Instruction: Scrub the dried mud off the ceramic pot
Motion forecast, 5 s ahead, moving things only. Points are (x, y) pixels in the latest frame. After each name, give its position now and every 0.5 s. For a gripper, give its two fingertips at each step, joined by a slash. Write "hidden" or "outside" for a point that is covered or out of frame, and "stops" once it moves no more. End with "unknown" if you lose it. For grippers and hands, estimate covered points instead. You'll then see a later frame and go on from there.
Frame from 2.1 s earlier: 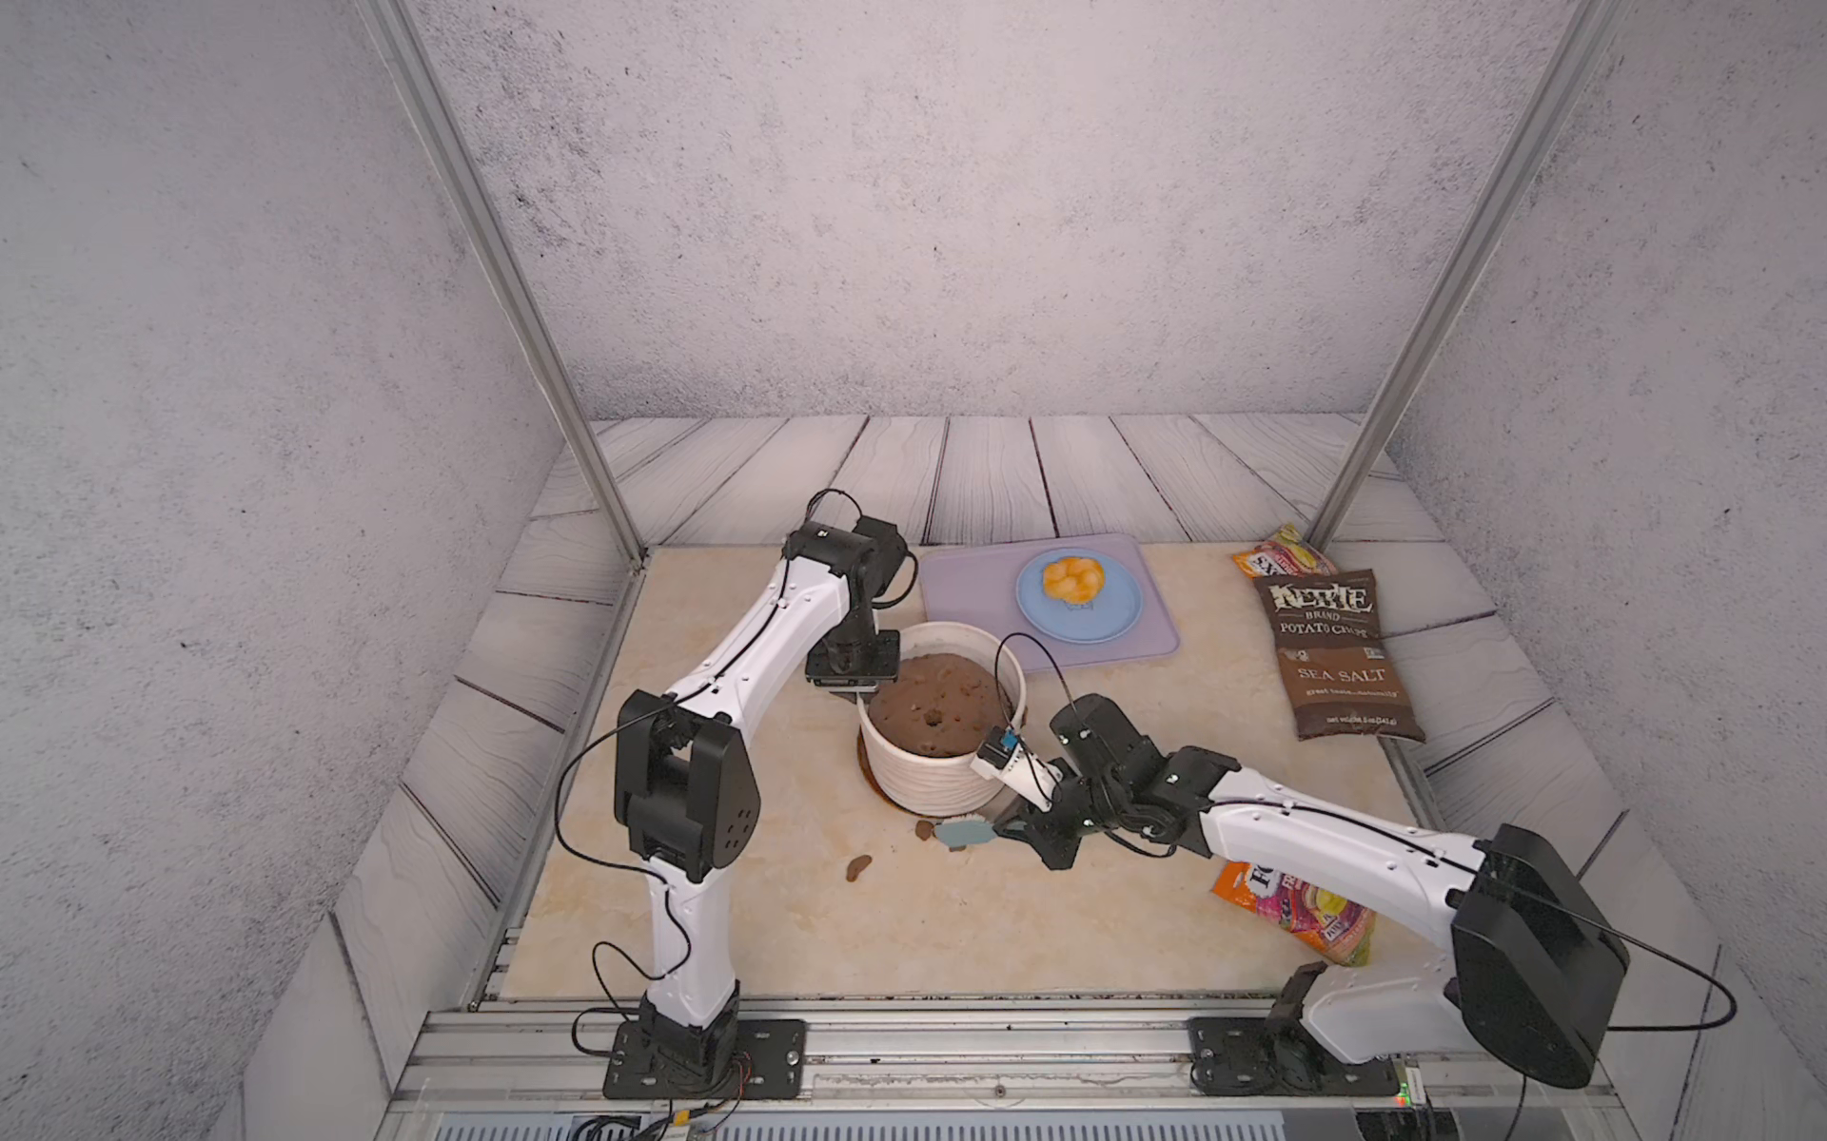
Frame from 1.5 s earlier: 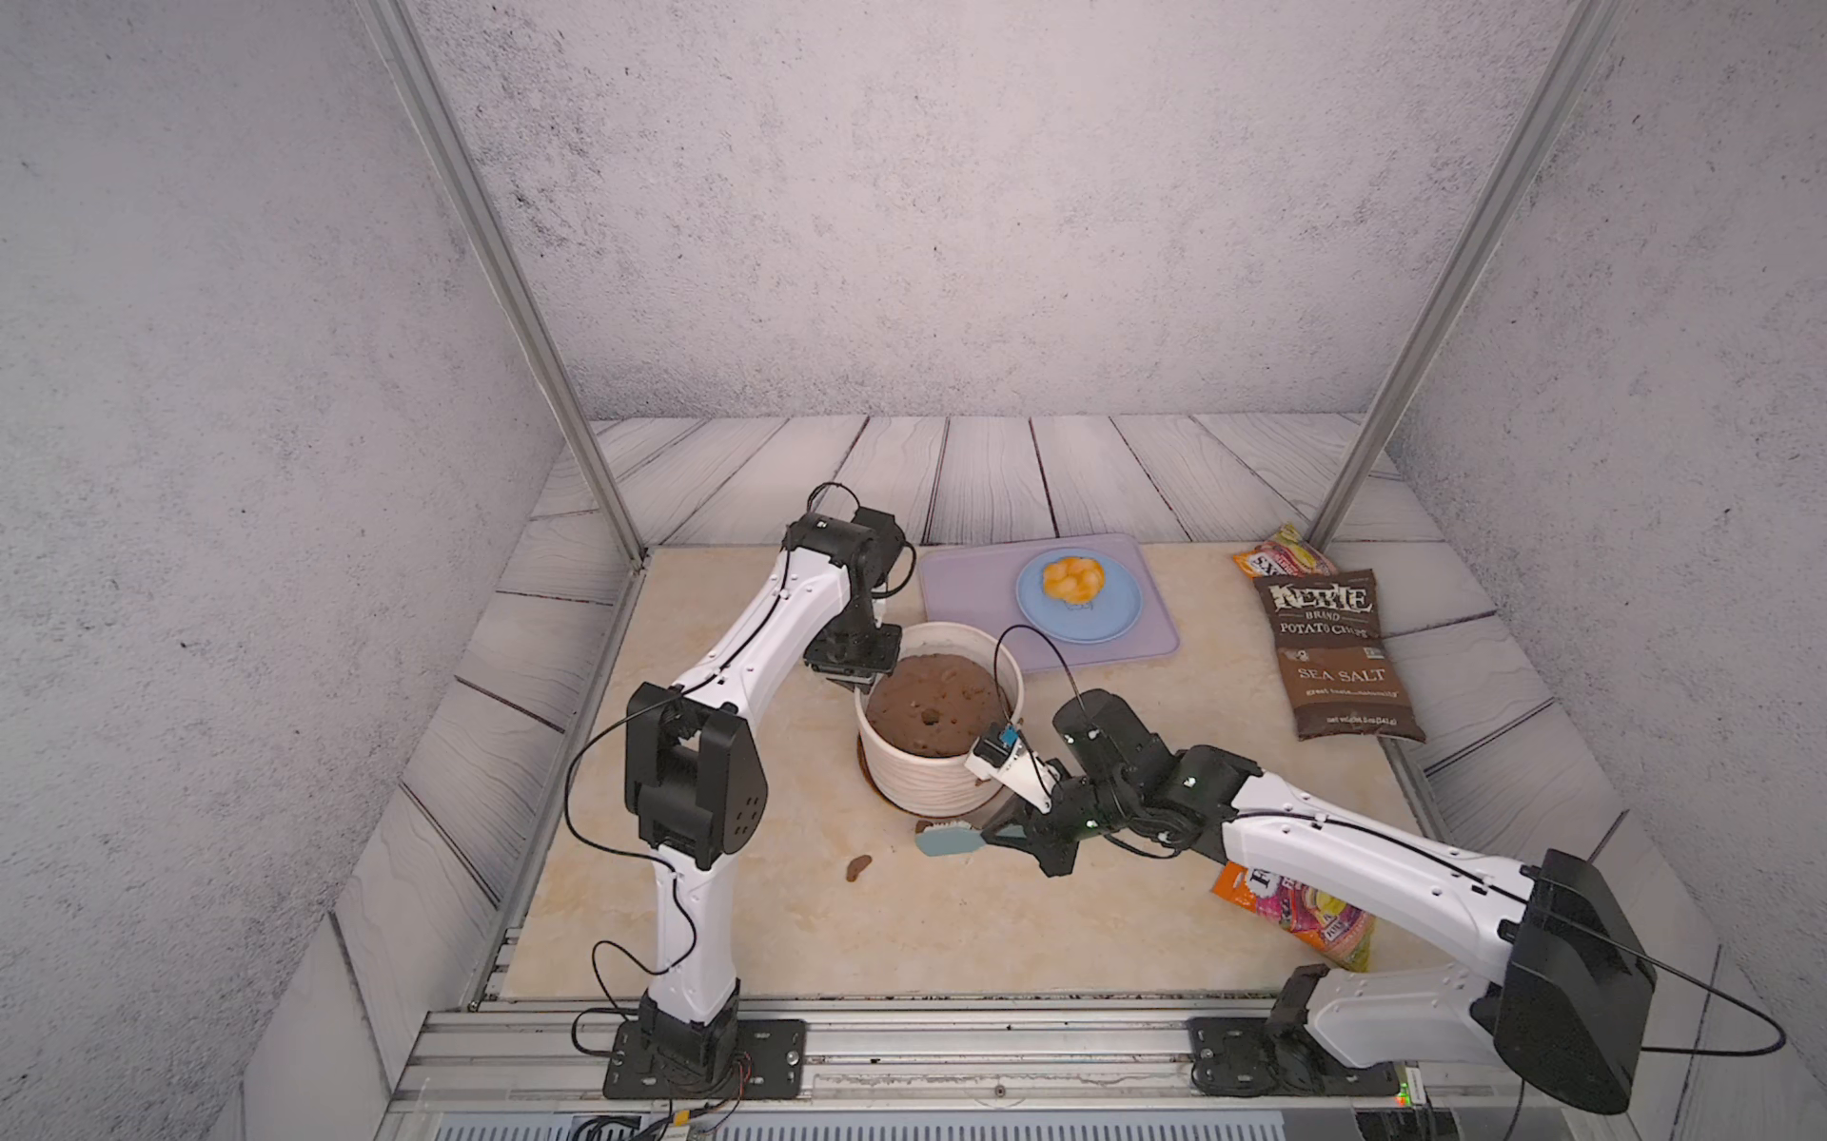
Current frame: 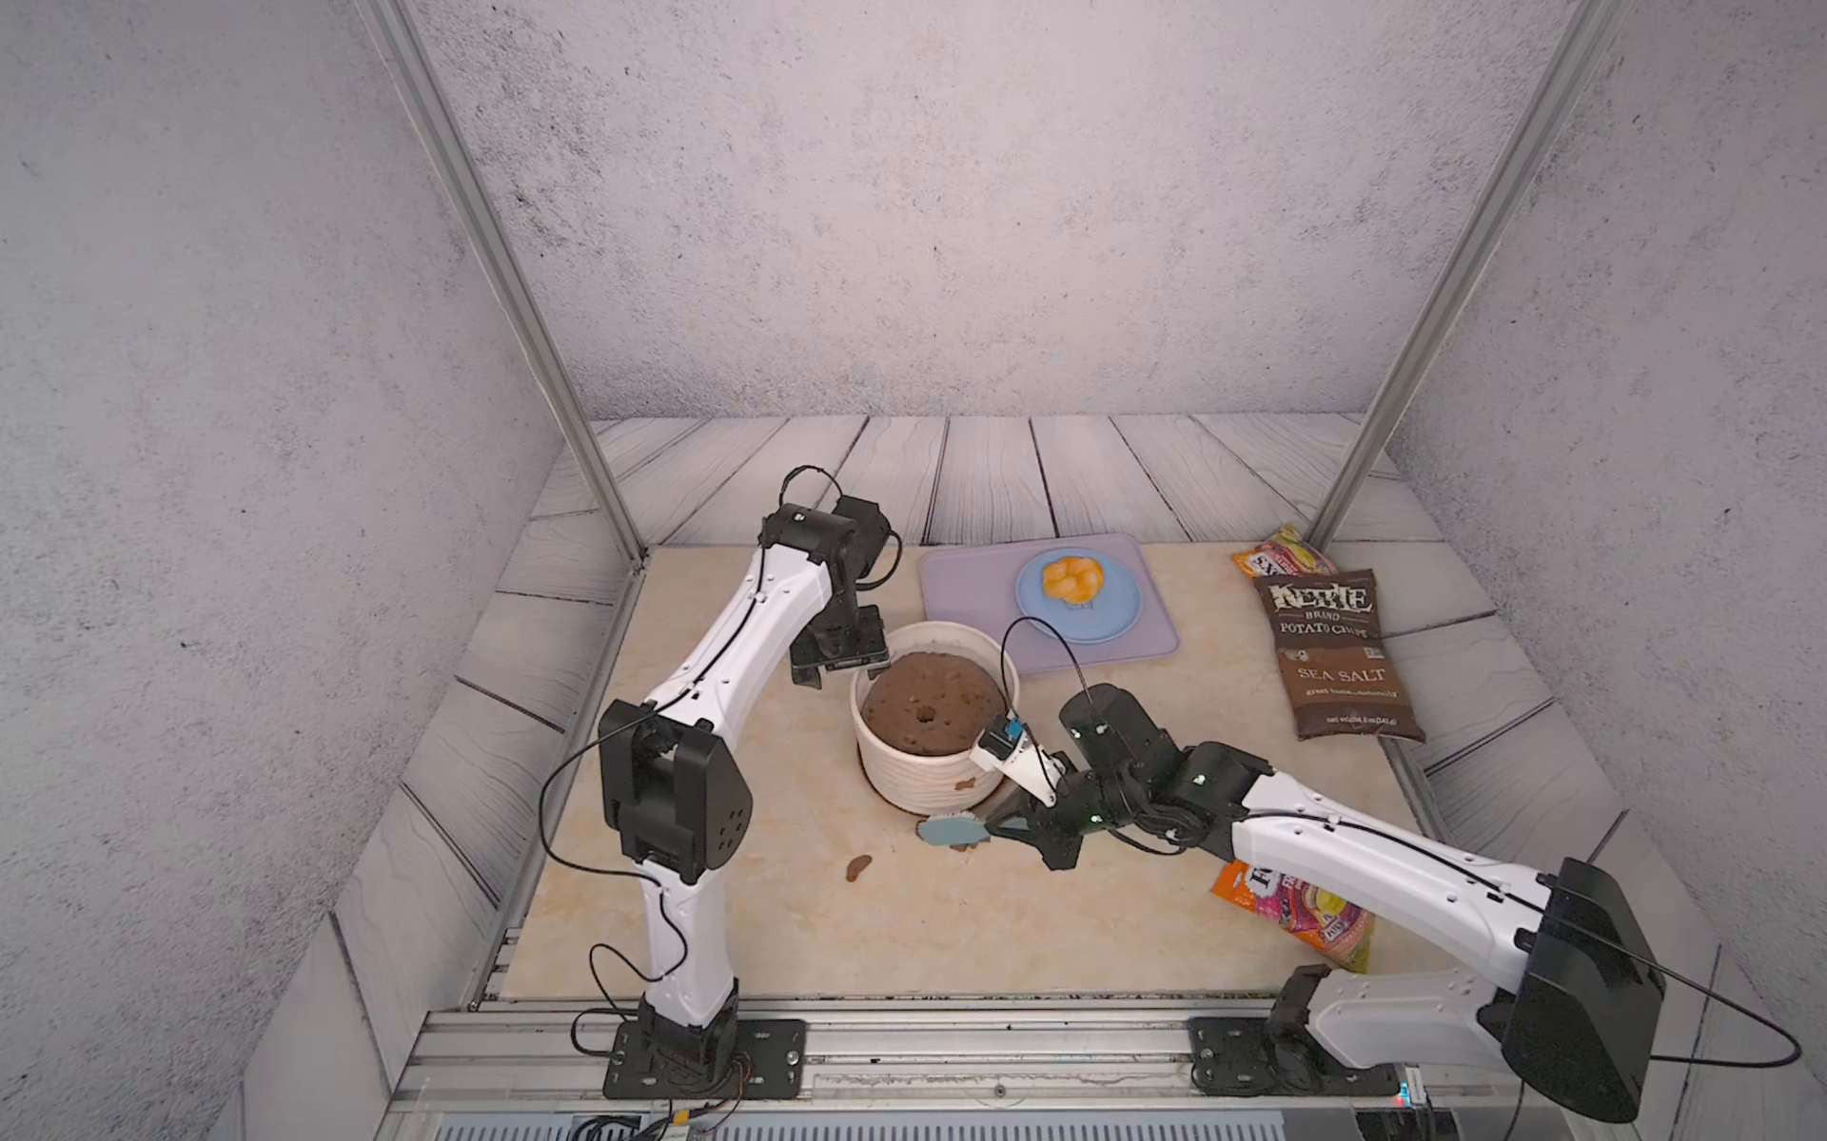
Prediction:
light blue scrub brush: (979, 827) (985, 819) (989, 817) (993, 816) (980, 803) (967, 789) (962, 789) (969, 807) (976, 824) (973, 810) (973, 791)
robot's left gripper: (821, 684)/(871, 675) (858, 758)/(897, 726) (889, 761)/(906, 743) (889, 760)/(898, 752) (888, 741)/(896, 735) (885, 732)/(892, 728) (882, 730)/(891, 726) (883, 731)/(891, 727) (879, 727)/(888, 723) stops
robot's right gripper: (988, 830)/(989, 827) (993, 822)/(994, 819) (998, 820)/(1000, 817) (1003, 821)/(1004, 818) (988, 806)/(990, 803) (970, 779)/(972, 776) (976, 797)/(977, 794) (982, 819)/(984, 816) (982, 827)/(983, 824) (982, 814)/(984, 810) (988, 787)/(989, 784)

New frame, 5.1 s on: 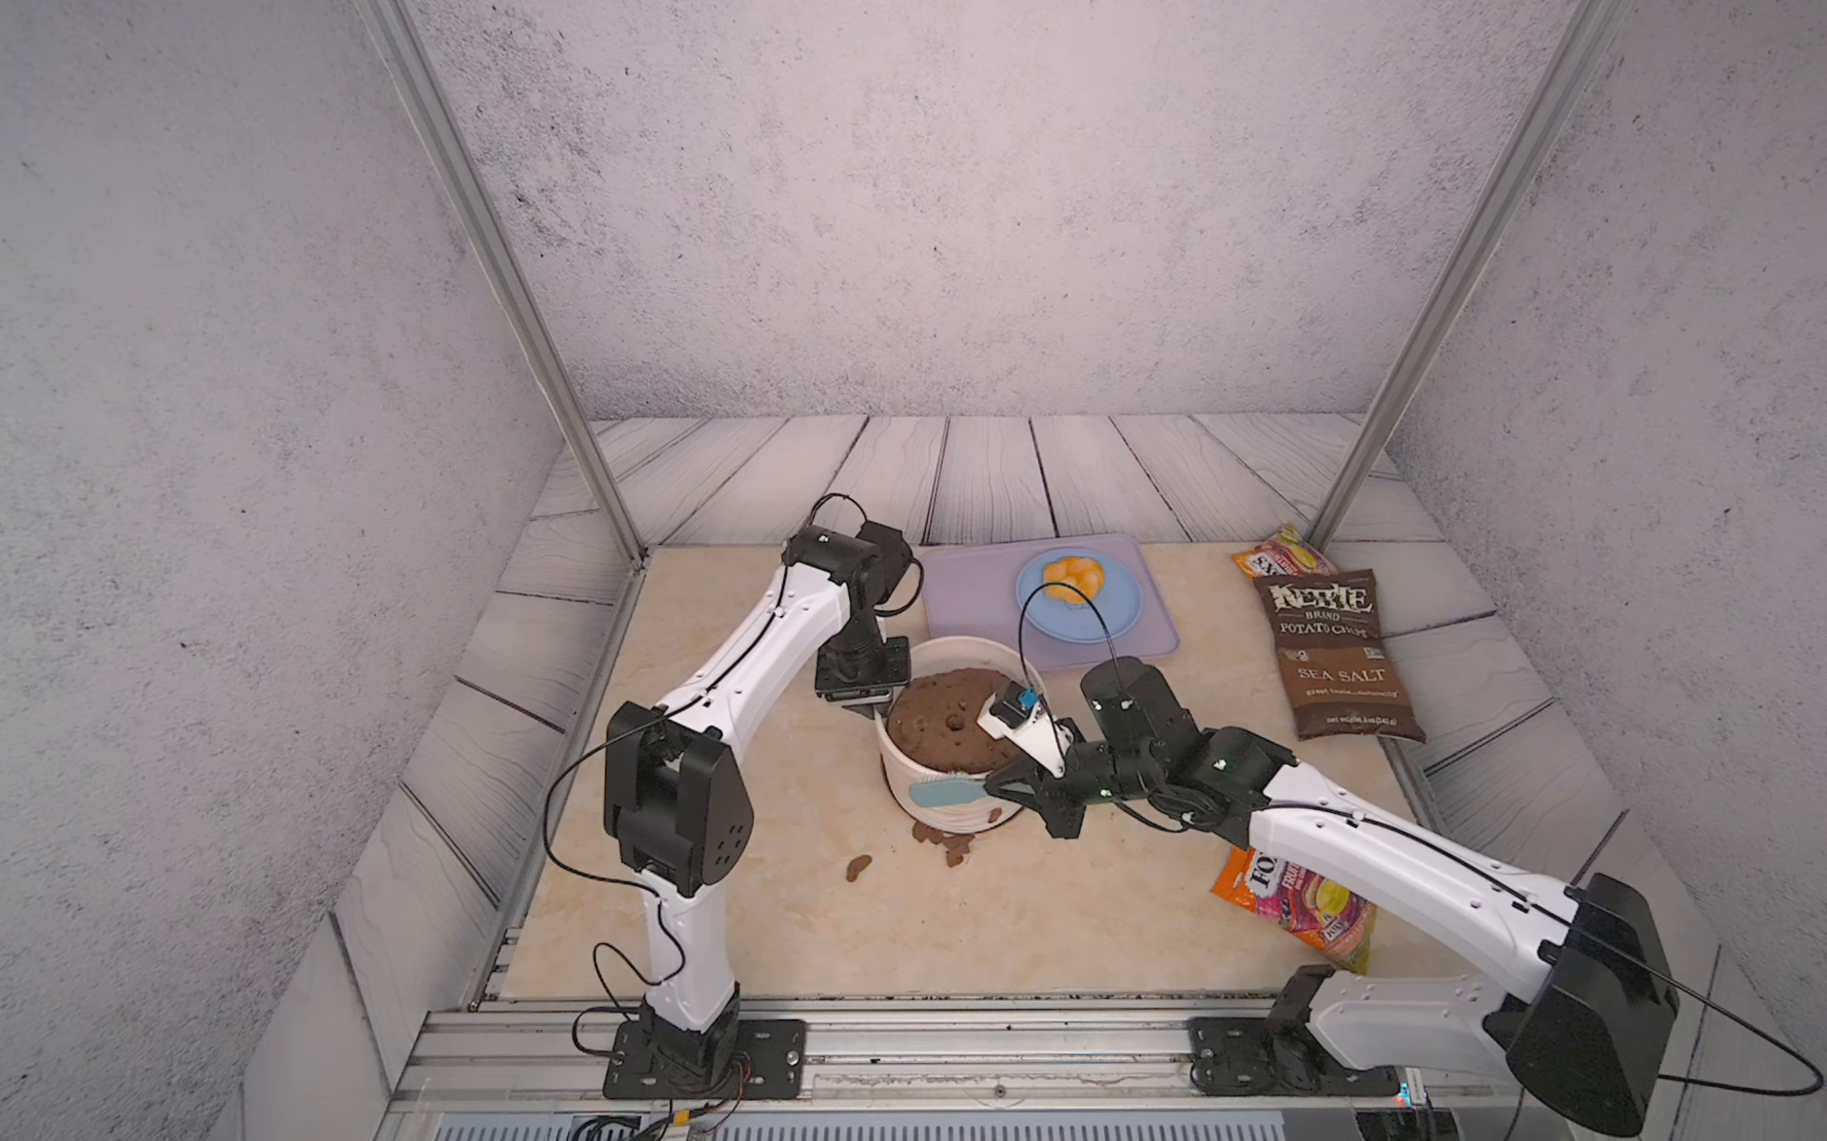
white ceramic pot with soil: (959, 733) (959, 733) (959, 736) (948, 730) (939, 724) (936, 723) stops
light blue scrub brush: (973, 787) (996, 816) (991, 847) (984, 838) (977, 827) (967, 810) (954, 796) (955, 812) (978, 837) (989, 853) (1016, 837)
robot's left gripper: (874, 713)/(883, 713) (875, 714)/(883, 713) (875, 711)/(884, 710) (870, 695)/(879, 696) (861, 669)/(869, 672) (861, 664)/(868, 667) (862, 665)/(869, 668) (862, 665)/(869, 668) (861, 665)/(868, 668) (865, 653)/(871, 657) (870, 642)/(876, 648)
robot's right gripper: (989, 787)/(990, 784) (1005, 816)/(1006, 813) (998, 852)/(999, 849) (990, 846)/(991, 843) (992, 831)/(992, 828) (987, 812)/(989, 809) (962, 792)/(963, 790) (963, 813)/(965, 810) (982, 841)/(984, 838) (995, 866)/(997, 863) (1020, 846)/(1021, 842)

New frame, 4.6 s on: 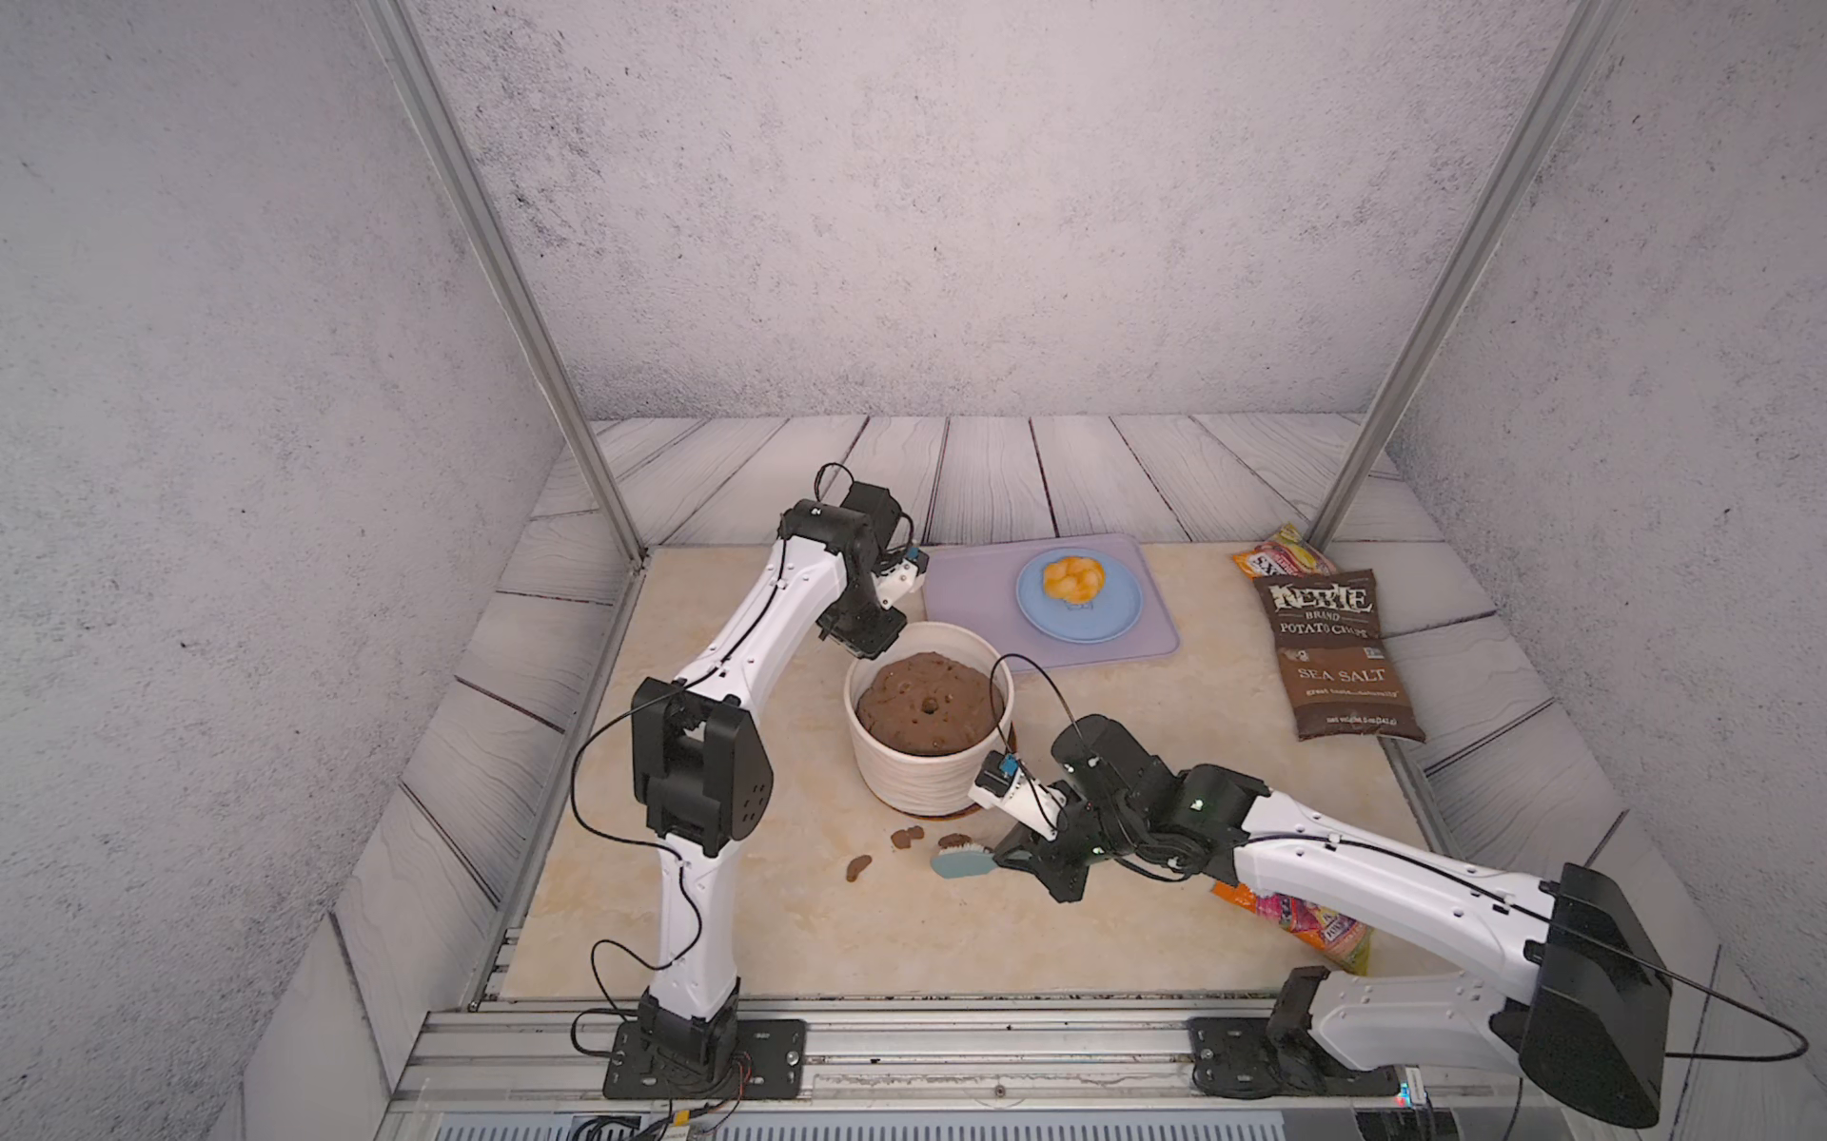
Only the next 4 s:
light blue scrub brush: (991, 856) (1022, 833) (1033, 830) (1048, 807) (1105, 784) (1083, 759) (1058, 752) (1039, 764) (1039, 764)
robot's left gripper: (867, 649)/(873, 653) (870, 641)/(880, 650) (865, 630)/(892, 650) (831, 591)/(877, 604) (749, 664)/(821, 654) (755, 711)/(823, 697) (763, 726)/(829, 711) (757, 728)/(823, 711) (723, 707)/(792, 695)
robot's right gripper: (997, 863)/(998, 860) (1024, 839)/(1025, 835) (1036, 836)/(1037, 833) (1052, 809)/(1053, 806) (1105, 782)/(1108, 782) (1088, 737)/(1090, 738) (1064, 737)/(1070, 742) (1061, 744)/(1079, 754) (1172, 669)/(1232, 676)

